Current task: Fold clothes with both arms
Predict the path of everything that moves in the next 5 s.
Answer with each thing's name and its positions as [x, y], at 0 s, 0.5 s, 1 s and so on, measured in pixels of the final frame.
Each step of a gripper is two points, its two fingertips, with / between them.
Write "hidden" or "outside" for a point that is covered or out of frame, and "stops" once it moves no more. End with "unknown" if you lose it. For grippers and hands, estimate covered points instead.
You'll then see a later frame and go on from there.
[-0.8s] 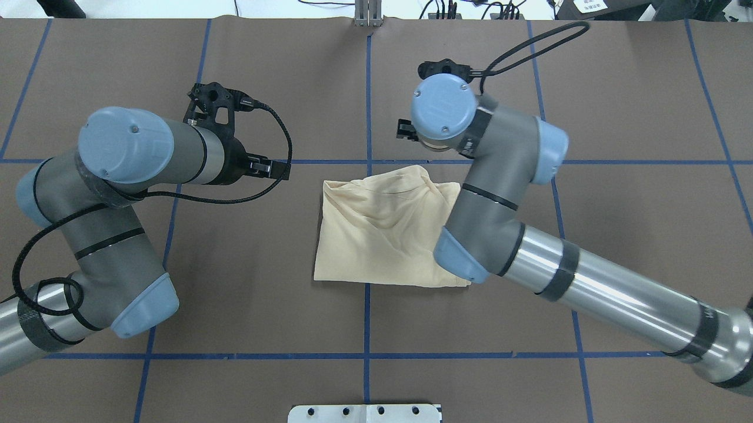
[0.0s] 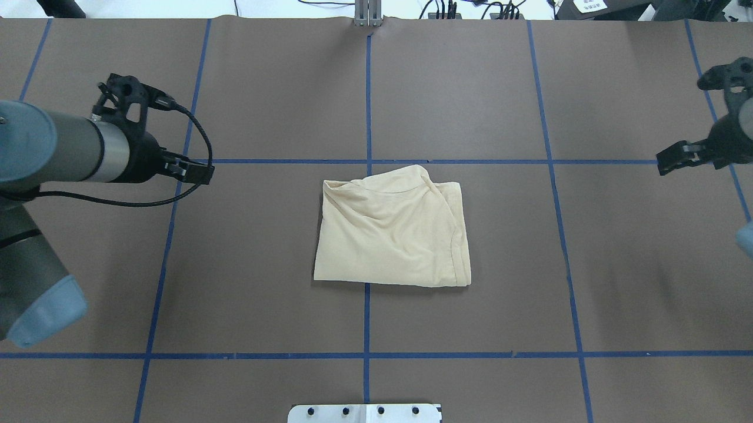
robot's left gripper: [164, 153]/[209, 171] [19, 130]/[64, 152] outside outside outside outside outside outside outside outside outside
robot's right gripper: [663, 173]/[715, 167] outside outside outside outside outside outside outside outside outside outside

